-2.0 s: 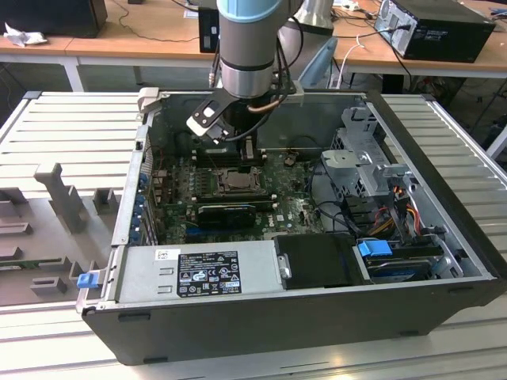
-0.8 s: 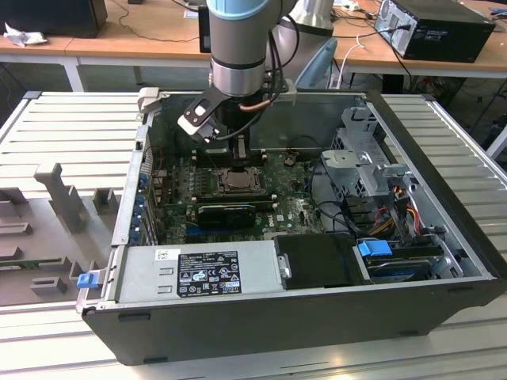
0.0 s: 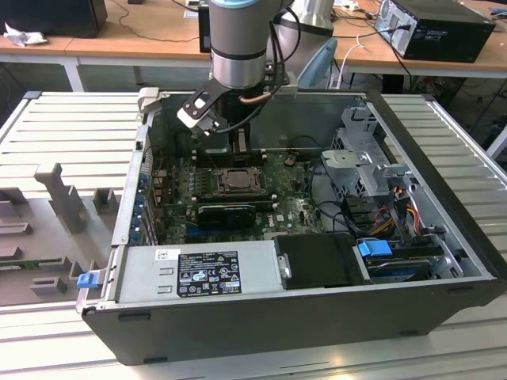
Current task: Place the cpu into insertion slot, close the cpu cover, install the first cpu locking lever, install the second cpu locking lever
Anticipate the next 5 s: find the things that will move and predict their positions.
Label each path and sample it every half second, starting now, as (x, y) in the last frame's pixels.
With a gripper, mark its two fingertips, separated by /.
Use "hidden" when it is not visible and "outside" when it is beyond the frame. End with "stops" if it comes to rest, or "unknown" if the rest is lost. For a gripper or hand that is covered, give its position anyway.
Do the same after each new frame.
gripper: (238, 176)/(238, 176) (238, 174)/(238, 174) (239, 171)/(238, 171) (239, 166)/(239, 166) stops

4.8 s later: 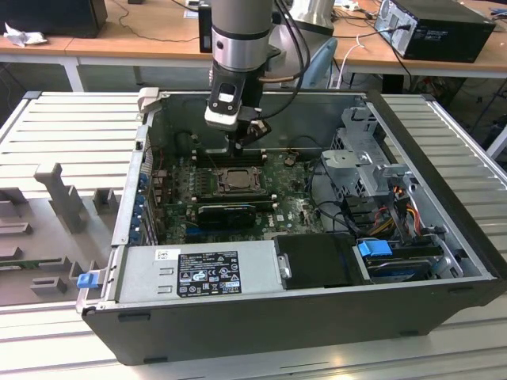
gripper: (235, 165)/(235, 165) (235, 165)/(235, 165) (234, 165)/(234, 165) (233, 166)/(233, 166) (233, 166)/(232, 166) (232, 167)/(232, 167) (232, 167)/(232, 167) (232, 167)/(231, 167) (227, 167)/(227, 167) (221, 167)/(221, 167) (217, 167)/(216, 167)

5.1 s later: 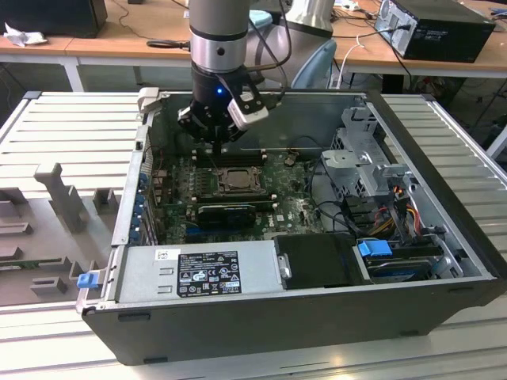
metal CPU locking lever: (211, 160) (211, 160) (211, 160) (211, 160) (211, 160) (211, 160) (212, 160) (214, 159) (216, 159) (220, 159) (228, 161)
gripper: (216, 168)/(216, 168) (206, 168)/(206, 168) (196, 168)/(196, 168) (194, 167)/(193, 167) (194, 162)/(193, 162) (194, 160)/(194, 160) (197, 160)/(197, 160) (202, 160)/(202, 160) (207, 160)/(207, 160) (211, 159)/(211, 160) (216, 159)/(215, 159)

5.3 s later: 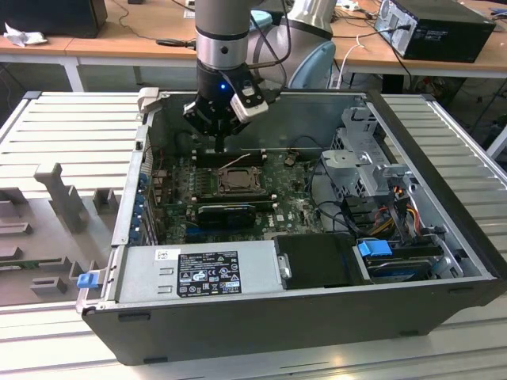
gripper: (218, 159)/(218, 159) (222, 159)/(222, 159) (224, 159)/(223, 159) (225, 159)/(225, 159) (226, 159)/(226, 159) (230, 159)/(229, 159) (237, 159)/(236, 159) (239, 155)/(239, 155) (239, 160)/(239, 160) stops

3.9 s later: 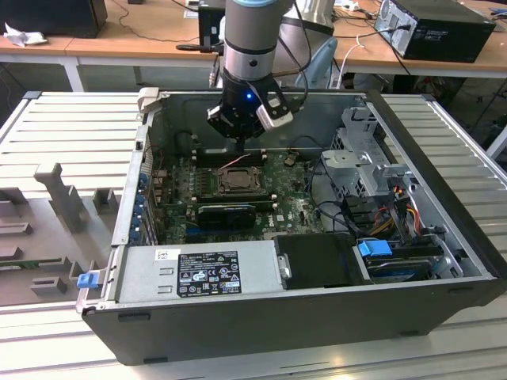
gripper: (239, 159)/(239, 159) (240, 161)/(240, 161) (241, 162)/(240, 162) (241, 163)/(240, 163) (241, 164)/(241, 164) (241, 164)/(241, 164) (242, 167)/(242, 167) (243, 169)/(243, 169) (243, 171)/(243, 171) (244, 174)/(243, 174) (244, 176)/(244, 176)

